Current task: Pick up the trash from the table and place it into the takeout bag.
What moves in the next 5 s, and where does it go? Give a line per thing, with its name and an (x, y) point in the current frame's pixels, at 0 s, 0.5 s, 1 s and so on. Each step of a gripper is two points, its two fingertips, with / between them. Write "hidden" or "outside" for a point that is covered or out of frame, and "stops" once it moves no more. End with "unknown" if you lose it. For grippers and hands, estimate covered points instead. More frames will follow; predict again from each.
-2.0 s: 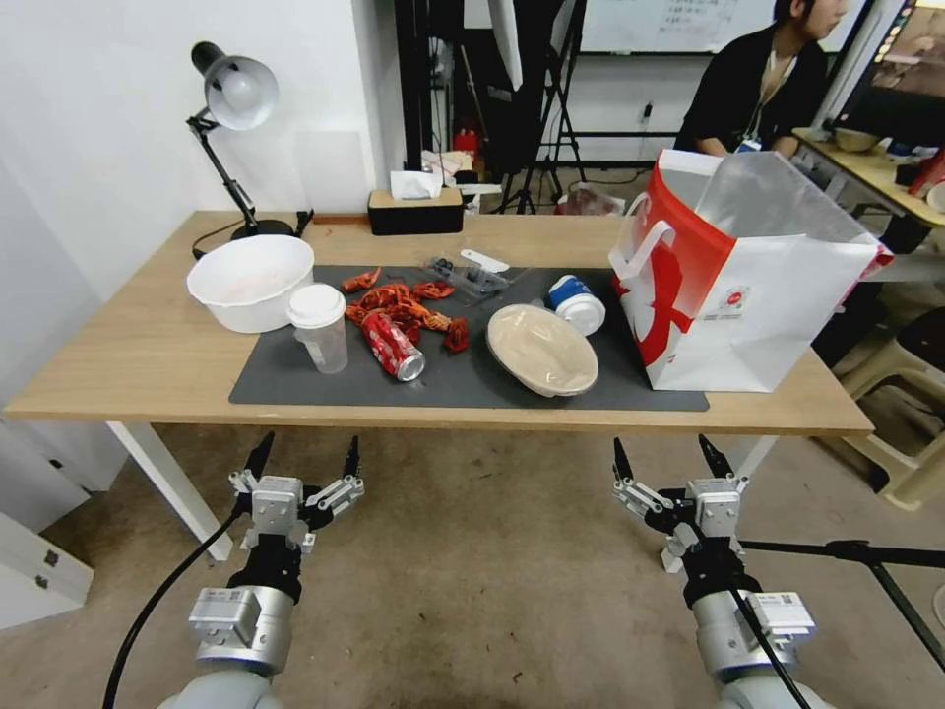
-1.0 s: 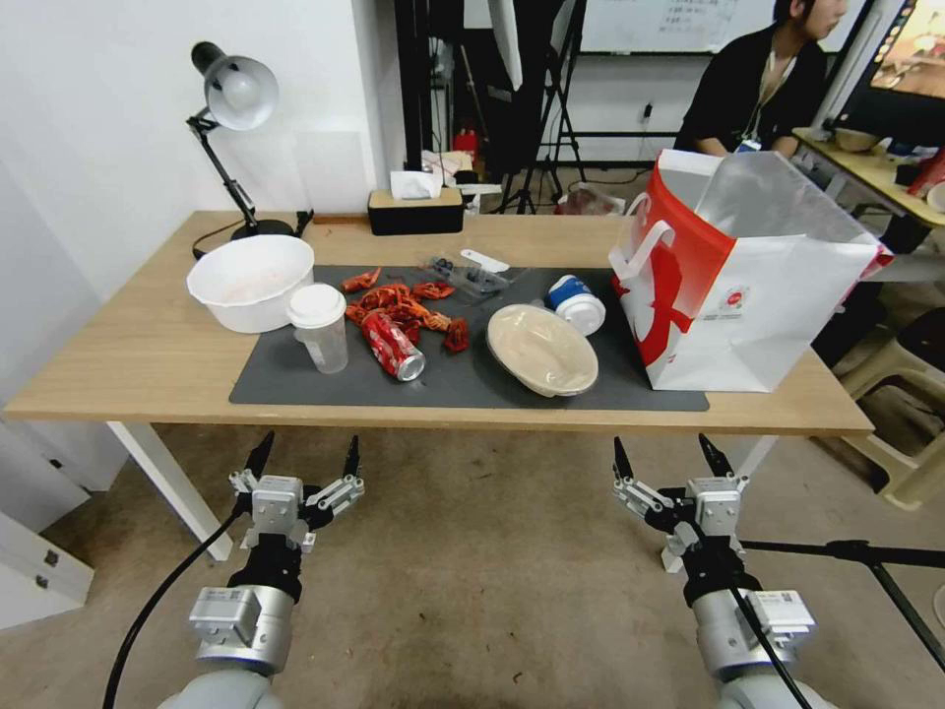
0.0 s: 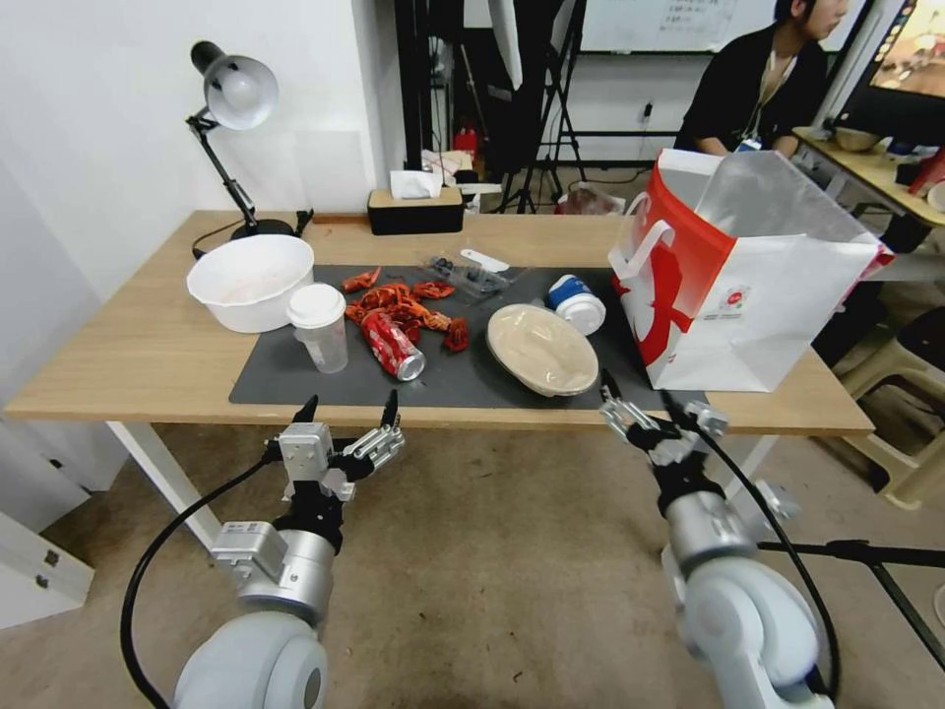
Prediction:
beige paper bowl: (542, 350) (541, 349) (539, 349) (538, 345) (667, 191) (772, 155) hidden hidden hidden hidden hidden
robot's right gripper: (656, 389)/(602, 370) (592, 383)/(554, 358) (581, 380)/(566, 368) (588, 366)/(588, 366) (723, 196)/(723, 196) (888, 140)/(888, 140) (872, 172)/(839, 168) (816, 185)/(758, 168) (732, 357)/(657, 354) (690, 445)/(623, 439) (670, 368)/(608, 357)

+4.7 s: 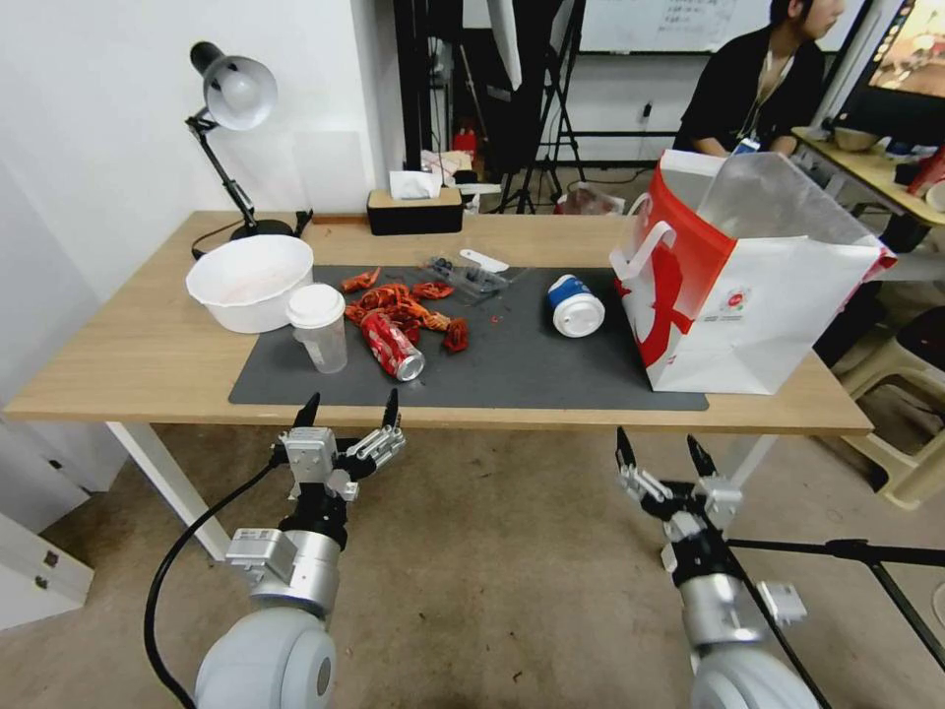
blue paper cup with white lid: (576, 306) (576, 306) (576, 306) (574, 304) (565, 281) (625, 157) (717, 118) (781, 163) hidden hidden hidden
robot's right gripper: (688, 429)/(621, 421) (652, 342)/(594, 329) (625, 318)/(573, 302) (604, 311)/(555, 296) (594, 309)/(561, 299) (614, 162)/(583, 150) (845, 123)/(792, 111) (839, 170)/(762, 149) (793, 139)/(729, 121) (711, 324)/(631, 334) (700, 436)/(628, 438)

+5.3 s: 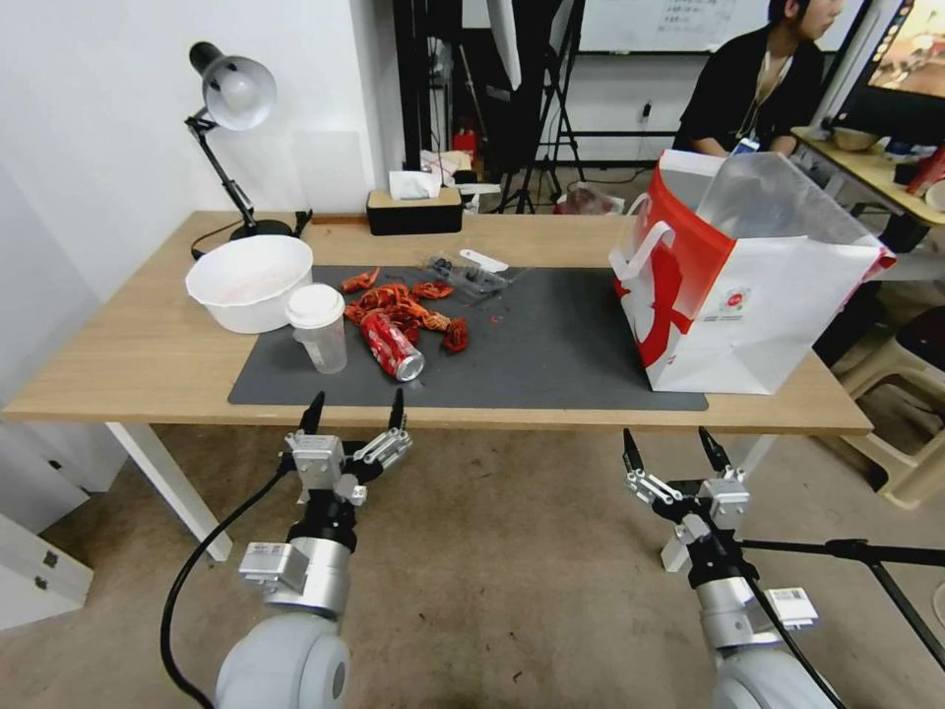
red soda can: (391, 346) (391, 346) (391, 346) (392, 344) (387, 336) (393, 325) (422, 285) (499, 233) (645, 156) (769, 124) hidden
robot's left gripper: (332, 391)/(405, 388) (389, 376)/(445, 366) (378, 374)/(433, 361) (387, 362)/(437, 353) (394, 358)/(414, 356) (400, 355)/(404, 355) (417, 333)/(419, 333) (493, 282)/(495, 283) (647, 193)/(649, 195) (748, 191)/(750, 193) (737, 183)/(751, 198)

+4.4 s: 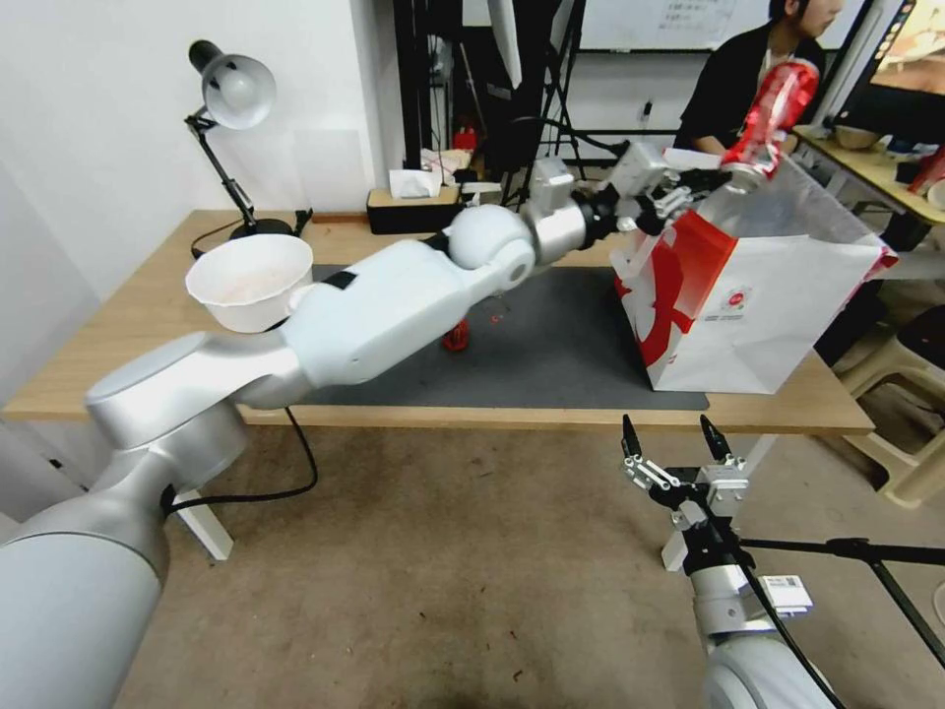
robot's left gripper: (735, 182)/(737, 184) (745, 190)/(753, 199) (694, 132)/(734, 161) (520, 152)/(575, 173) (379, 201)/(434, 213) (302, 242)/(365, 254) (272, 318)/(339, 324) (269, 382)/(338, 385) (288, 374)/(355, 380) (287, 358)/(346, 359) (293, 336)/(347, 336)
robot's right gripper: (701, 417)/(626, 417) (704, 416)/(629, 416) (707, 414)/(632, 413) (703, 413)/(628, 412) (696, 411)/(623, 411) (690, 410)/(617, 410) (692, 416)/(619, 415) (692, 424)/(619, 423) (691, 428)/(617, 427) (681, 419)/(608, 420) (680, 416)/(608, 417)

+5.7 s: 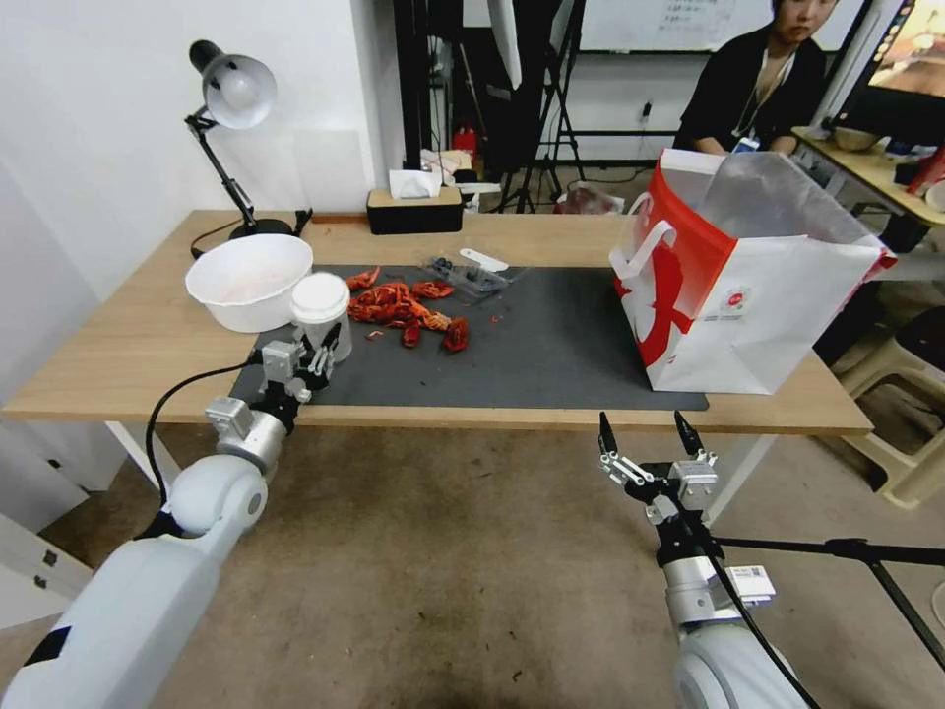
clear plastic cup with white lid: (322, 316) (380, 250) (513, 210) (646, 170) (755, 145) (764, 178) (774, 211) hidden hidden hidden hidden
robot's left gripper: (326, 323)/(339, 325) (399, 256)/(401, 257) (511, 179)/(512, 179) (663, 141)/(664, 141) (763, 169)/(763, 169) (757, 172)/(780, 196) (746, 160)/(794, 213) (729, 157)/(775, 211) (640, 95)/(701, 131) (489, 154)/(544, 176) (368, 218)/(423, 234)
robot's right gripper: (675, 413)/(603, 415) (675, 414)/(603, 415) (681, 412)/(609, 414) (687, 408)/(614, 410) (692, 406)/(618, 407) (693, 407)/(619, 407) (695, 406)/(621, 405) (694, 402)/(620, 401) (695, 400)/(621, 399) (698, 403)/(623, 402) (690, 401)/(616, 400)

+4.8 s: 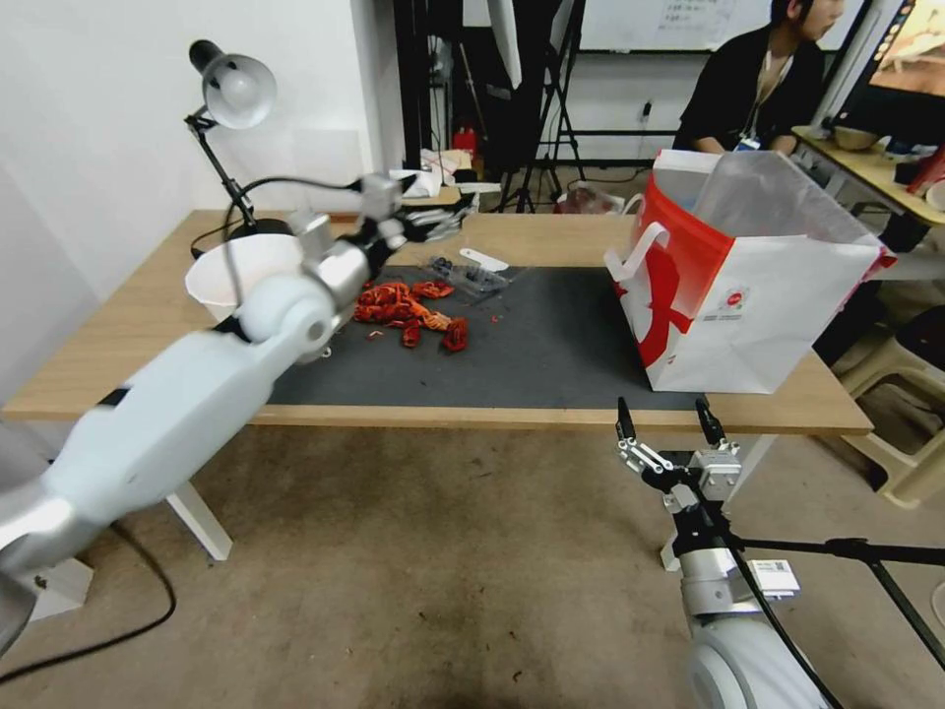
robot's left gripper: (408, 183)/(462, 201) (326, 250)/(385, 267) (295, 318)/(363, 333) (268, 378)/(338, 384) (279, 358)/(346, 365) (287, 327)/(345, 328) (272, 322)/(326, 317) (291, 321)/(340, 316) (311, 316)/(331, 314) (322, 317)/(323, 317) (318, 307)/(318, 307)

